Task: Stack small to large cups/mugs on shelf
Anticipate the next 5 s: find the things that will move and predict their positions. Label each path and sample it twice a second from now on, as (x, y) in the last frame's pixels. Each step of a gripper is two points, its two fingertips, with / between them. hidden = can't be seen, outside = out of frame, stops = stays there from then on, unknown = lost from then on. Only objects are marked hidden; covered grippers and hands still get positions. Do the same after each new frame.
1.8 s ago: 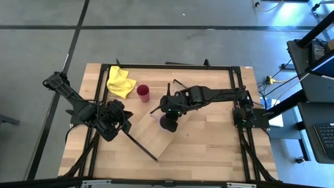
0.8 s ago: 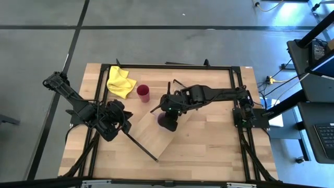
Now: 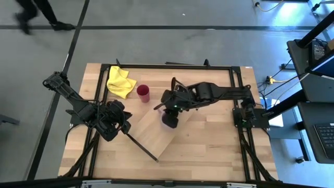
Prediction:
magenta cup: (144, 93) (144, 93) (144, 93) (144, 93) (144, 93) (144, 93) (144, 93) (144, 93) (141, 93) (137, 92) (144, 111)
robot's left gripper: (131, 114)/(132, 115) (131, 114)/(132, 115) (131, 110)/(132, 112) (137, 97)/(137, 99) (138, 94)/(138, 95) (141, 90)/(141, 93) (141, 93)/(141, 97) (142, 94)/(141, 98) (140, 97)/(140, 97) (136, 96)/(136, 96) (139, 112)/(139, 112)
robot's right gripper: (164, 111)/(166, 106) (170, 118)/(170, 113) (162, 107)/(162, 104) (157, 97)/(161, 89) (175, 70)/(181, 63) (187, 67)/(193, 62) (187, 65)/(194, 59) (188, 64)/(195, 59) (193, 60)/(201, 55) (196, 56)/(203, 51) (198, 54)/(205, 50)

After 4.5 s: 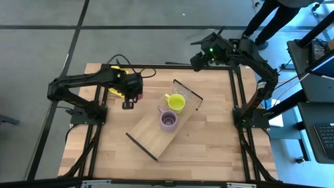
magenta cup: (137, 92) (144, 111) (149, 123) (151, 127) (152, 129) (153, 131) (154, 133) (155, 133) (155, 134) stops
robot's left gripper: (136, 96)/(136, 96) (139, 112)/(139, 112) (149, 130)/(149, 130) (153, 141)/(153, 141) (154, 138)/(154, 138) (154, 137)/(155, 140) (156, 133)/(156, 137) (157, 130)/(158, 133) (159, 129)/(159, 131) (159, 131)/(160, 133) (159, 133)/(160, 134)
robot's right gripper: (196, 56)/(203, 51) (198, 54)/(205, 50) (197, 62)/(203, 58) (194, 69)/(200, 64) stops

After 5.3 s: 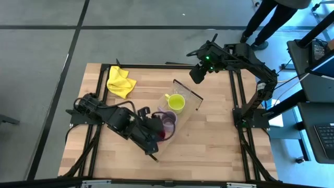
robot's left gripper: (159, 131)/(159, 133) (152, 115)/(152, 116) (143, 111)/(144, 112) (137, 114)/(138, 115) (132, 110)/(133, 111) (128, 103)/(129, 105) (127, 104)/(128, 105) (125, 103)/(126, 104) (124, 103)/(125, 104) (127, 111)/(127, 113) (116, 109)/(116, 110)
robot's right gripper: (194, 69)/(200, 64) (194, 69)/(200, 64) (191, 91)/(196, 84) (188, 124)/(191, 116) (181, 130)/(185, 123) (176, 124)/(182, 118) (176, 130)/(181, 124) (166, 139)/(172, 134) (165, 142)/(171, 137) (163, 147)/(168, 141) (155, 150)/(153, 139)

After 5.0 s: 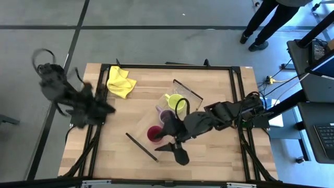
robot's left gripper: (116, 109)/(116, 110) (106, 117)/(104, 118) (105, 91)/(104, 92) (109, 88)/(108, 89) (105, 91)/(104, 93) (111, 103)/(111, 105) (115, 96)/(115, 98) (129, 102)/(130, 103) (132, 119)/(132, 120) (134, 107)/(134, 108) (134, 99)/(134, 100)
robot's right gripper: (155, 150)/(153, 139) (165, 136)/(164, 127) (197, 109)/(197, 101) (214, 108)/(212, 100) (211, 103)/(210, 96) (212, 103)/(211, 96) (212, 102)/(211, 96) (211, 103)/(212, 95) (207, 106)/(207, 99) (203, 108)/(203, 101) (200, 115)/(200, 108)

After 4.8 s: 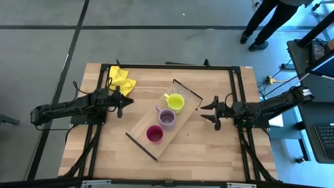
robot's right gripper: (200, 115)/(200, 108) (200, 115)/(200, 108) (200, 115)/(200, 108) (200, 115)/(200, 108) (200, 115)/(200, 108) (200, 111)/(201, 105) (206, 101)/(204, 95) (263, 73)/(258, 65) (254, 83)/(249, 76) (219, 113)/(216, 106) (211, 120)/(209, 114)

